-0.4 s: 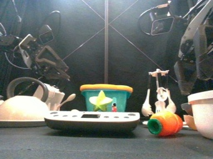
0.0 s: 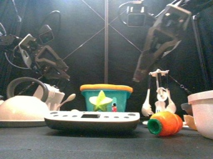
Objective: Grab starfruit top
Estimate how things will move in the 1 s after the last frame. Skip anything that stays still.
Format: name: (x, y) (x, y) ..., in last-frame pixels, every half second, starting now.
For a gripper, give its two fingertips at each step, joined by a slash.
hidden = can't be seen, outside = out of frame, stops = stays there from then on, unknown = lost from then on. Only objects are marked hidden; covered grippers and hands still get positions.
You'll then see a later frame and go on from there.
right gripper: (135, 81)/(138, 81) (103, 94)/(102, 93) (96, 106)/(99, 104)

